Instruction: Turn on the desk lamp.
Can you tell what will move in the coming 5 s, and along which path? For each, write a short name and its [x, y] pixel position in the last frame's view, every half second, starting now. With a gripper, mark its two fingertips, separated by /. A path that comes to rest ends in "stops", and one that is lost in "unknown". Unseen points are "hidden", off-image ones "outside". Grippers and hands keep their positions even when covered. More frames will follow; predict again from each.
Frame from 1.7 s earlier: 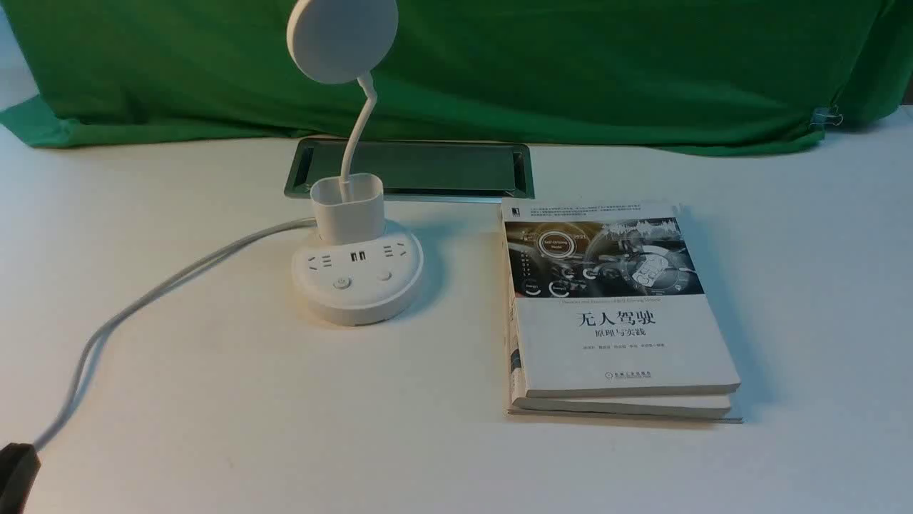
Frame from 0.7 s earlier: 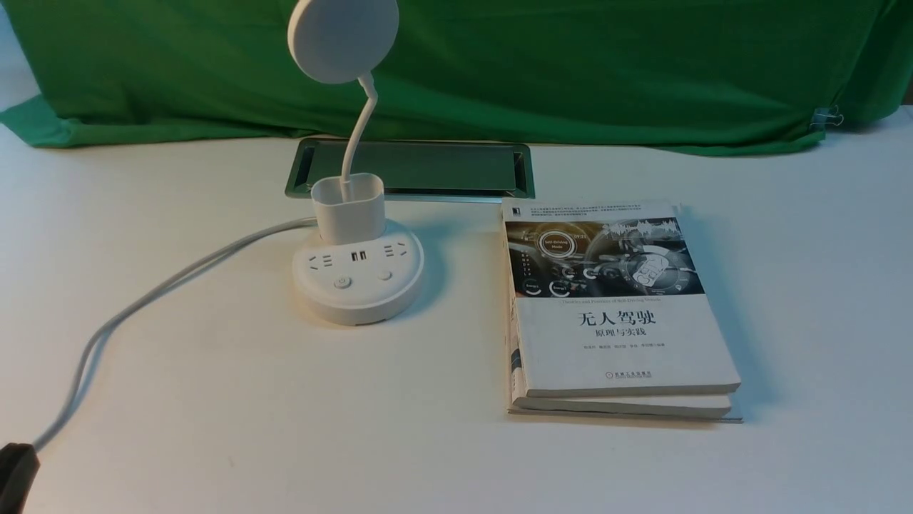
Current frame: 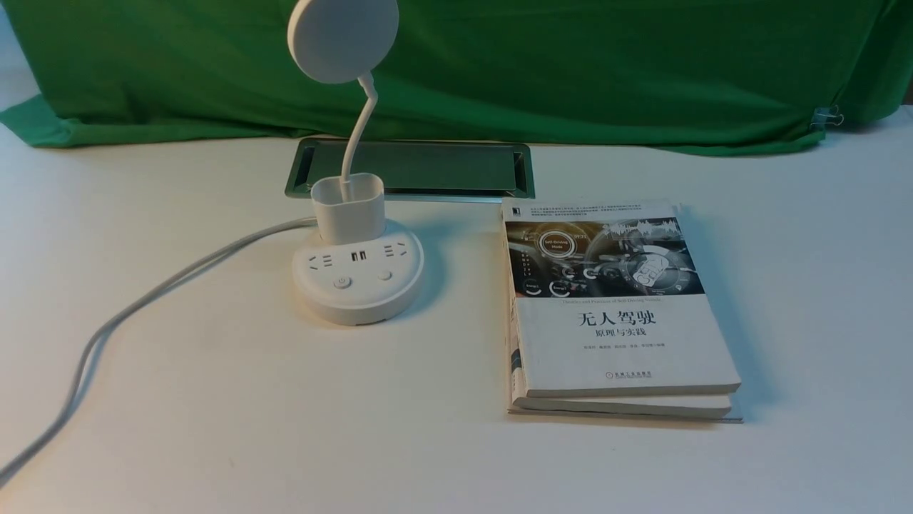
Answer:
robot's left gripper: outside outside [93, 256]/[93, 256] [352, 284]/[353, 284] [393, 248]/[393, 248] [396, 253]/[396, 253] [386, 247]/[386, 247] [389, 261]/[389, 261] [389, 277]/[390, 277] [383, 272]/[384, 272] [363, 303]/[364, 303]

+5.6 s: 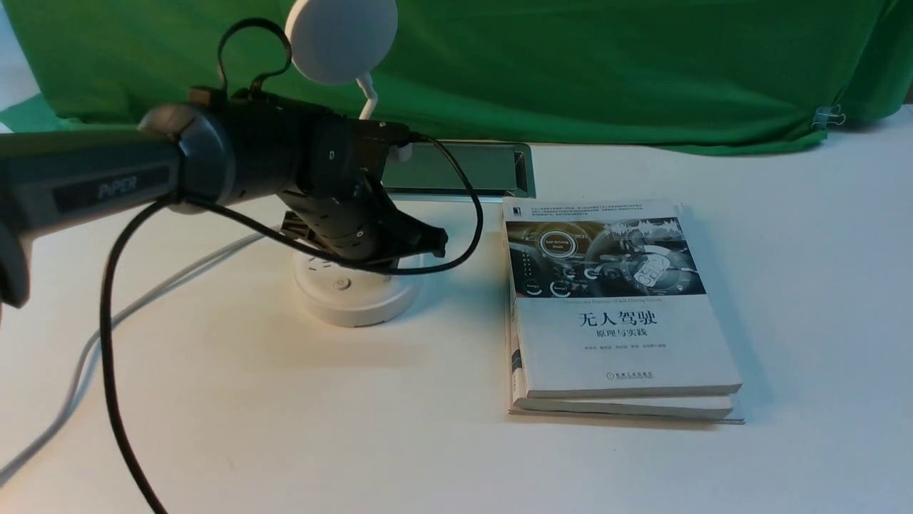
robot's left gripper: [400, 250]/[400, 250] [395, 257]/[395, 257] [392, 250]/[392, 250] [432, 402]/[432, 402] [203, 233]/[204, 233] [229, 465]/[229, 465] [49, 377]/[49, 377] [55, 451]/[56, 451] stops

